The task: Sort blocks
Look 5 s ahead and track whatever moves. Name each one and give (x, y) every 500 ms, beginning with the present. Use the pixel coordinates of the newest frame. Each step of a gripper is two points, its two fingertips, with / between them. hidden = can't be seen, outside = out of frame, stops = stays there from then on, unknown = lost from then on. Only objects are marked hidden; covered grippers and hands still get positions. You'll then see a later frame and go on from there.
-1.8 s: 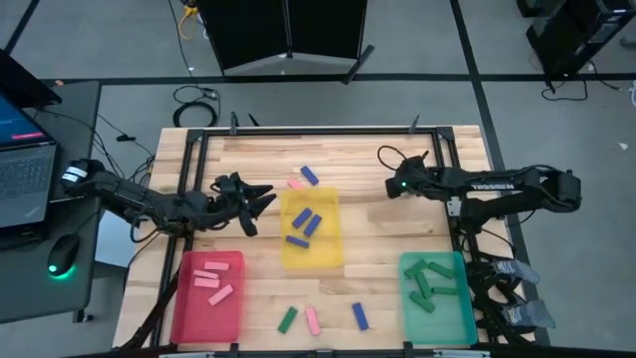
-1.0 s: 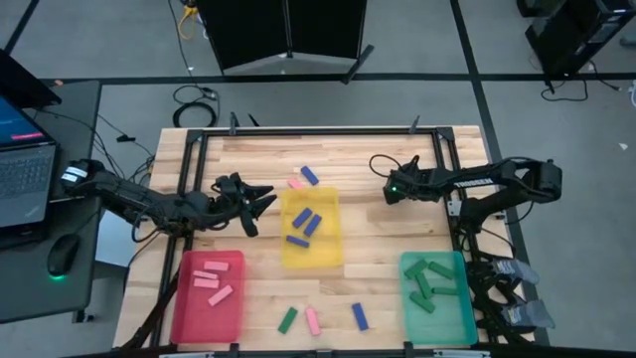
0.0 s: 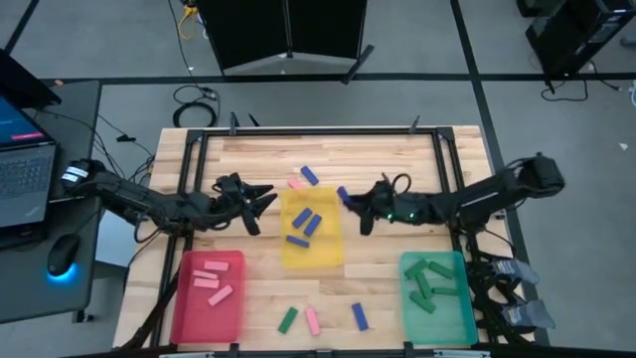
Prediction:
blue block: (345, 196) (315, 212) (297, 222) stops
robot's left gripper: (274, 186)/(277, 194) (279, 192)/(282, 199) (294, 238)/(295, 247) (291, 286)/(293, 297) (282, 313)/(287, 324) (283, 313)/(293, 332) (282, 312)/(287, 318) (284, 312)/(288, 317) (283, 309)/(295, 325) (282, 308)/(288, 316) (287, 308)/(290, 314)
robot's right gripper: (344, 203)/(347, 198) (312, 227)/(318, 214) (334, 211)/(343, 195) (351, 213)/(357, 201) (354, 230)/(358, 217) (356, 237)/(358, 223) (357, 241)/(359, 228) stops

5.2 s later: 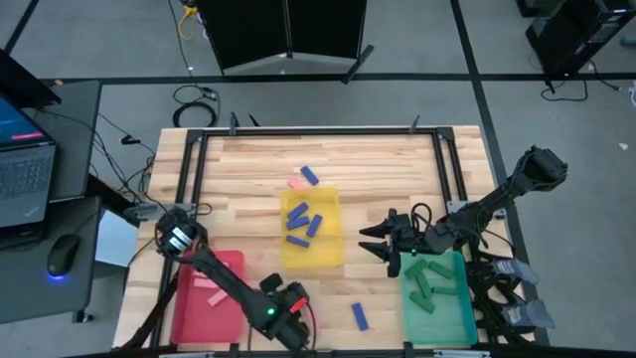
green block: hidden hidden (392, 283) (411, 277) (420, 277) stops
robot's left gripper: (292, 301)/(295, 307) (329, 306)/(332, 314) (387, 282)/(388, 290) (413, 267)/(415, 274) (420, 265)/(423, 275) (421, 270)/(424, 286) (415, 287)/(415, 287) (374, 277)/(374, 277) (293, 211)/(293, 211) (270, 199)/(270, 199) (259, 194)/(260, 194)
robot's right gripper: (359, 243)/(359, 232) (362, 248)/(360, 236) (423, 253)/(409, 240) (439, 254)/(424, 241) (441, 253)/(425, 239) (440, 257)/(424, 244) (425, 256)/(412, 242) (392, 240)/(386, 226) (339, 196)/(345, 188) (312, 169)/(320, 161) (306, 172)/(316, 163)

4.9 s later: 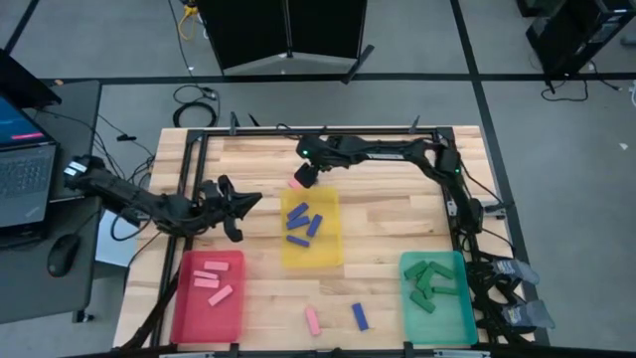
robot's right gripper: (306, 170)/(316, 160) (308, 179)/(317, 170) (310, 182)/(321, 171) (315, 183)/(324, 173) (310, 184)/(319, 171) (312, 186)/(321, 173) (316, 180)/(321, 174) (308, 170)/(312, 164) (309, 184)/(316, 171) (314, 186)/(321, 173) (317, 186)/(320, 180)

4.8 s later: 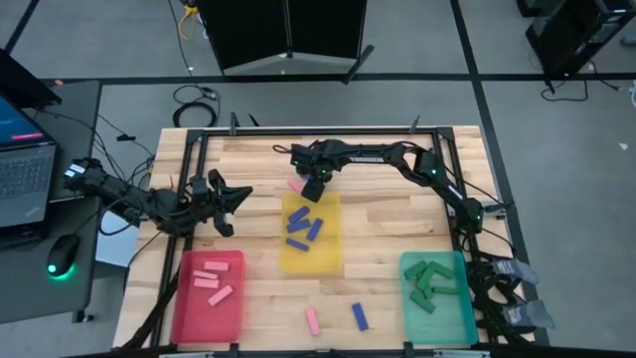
blue block: (310, 179) hidden hidden (298, 199) (305, 222) (323, 232) stops
robot's left gripper: (252, 189)/(252, 189) (252, 189)/(252, 189) (253, 189)/(253, 189) (253, 189)/(253, 190) (256, 186)/(257, 187) (258, 170)/(264, 178) (276, 167)/(277, 177) (280, 168)/(277, 176) (289, 171)/(284, 181) (295, 176)/(288, 186) (293, 180)/(290, 185)
robot's right gripper: (317, 187)/(322, 178) (316, 185)/(319, 179) (306, 170)/(308, 164) (312, 209)/(312, 201) (316, 226)/(316, 213) (308, 200)/(310, 177) (335, 208)/(338, 185) (348, 217)/(351, 195) (352, 217)/(355, 197) stops

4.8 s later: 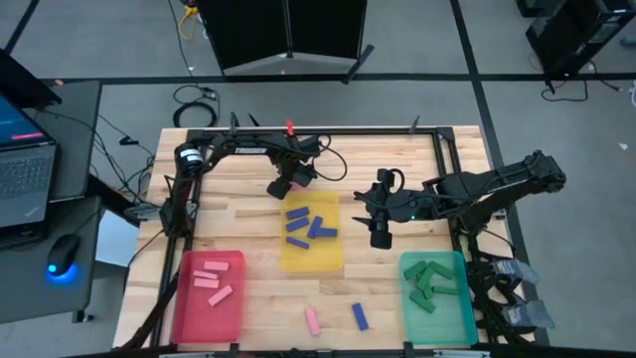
pink block: (297, 186) hidden hidden hidden hidden hidden hidden (229, 279) hidden hidden hidden
robot's left gripper: (294, 178)/(288, 188) (291, 179)/(289, 184) (294, 159)/(293, 165) (275, 194)/(274, 201) (236, 228)/(237, 235) (214, 249)/(216, 256) (204, 267)/(205, 274) (219, 266)/(221, 289) (250, 260)/(249, 282) (268, 270)/(263, 291) (269, 271)/(264, 293)
robot's right gripper: (353, 219)/(355, 200) (352, 218)/(354, 200) (351, 217)/(353, 200) (347, 214)/(348, 198) (346, 212)/(348, 197) (347, 217)/(348, 201) (348, 222)/(349, 206) (339, 241)/(342, 223) (340, 288)/(344, 271) (346, 308)/(355, 294) (338, 314)/(349, 300)

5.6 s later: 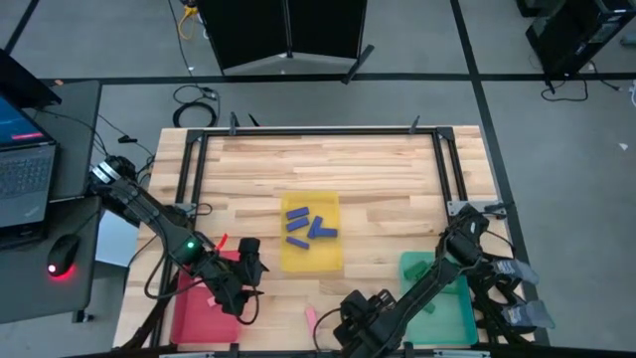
pink block: (312, 320) (312, 320) (312, 320) (312, 320) (312, 320) (312, 320) hidden hidden hidden hidden (227, 284)
robot's left gripper: (269, 272)/(264, 293) (270, 272)/(264, 293) (275, 274)/(268, 296) (291, 292)/(280, 309) (306, 302)/(296, 315) (312, 322)/(300, 333) (322, 321)/(309, 331) (315, 318)/(307, 324) (313, 315)/(307, 320) (282, 287)/(278, 294) (227, 282)/(225, 290)
robot's right gripper: (352, 318)/(366, 306) (354, 318)/(367, 309) (359, 314)/(366, 310) (333, 278)/(339, 273) (312, 223)/(325, 214) (324, 229)/(340, 215) (328, 241)/(342, 226) (329, 246)/(342, 231) (340, 256)/(353, 239) (346, 260)/(359, 242) (344, 265)/(356, 246)

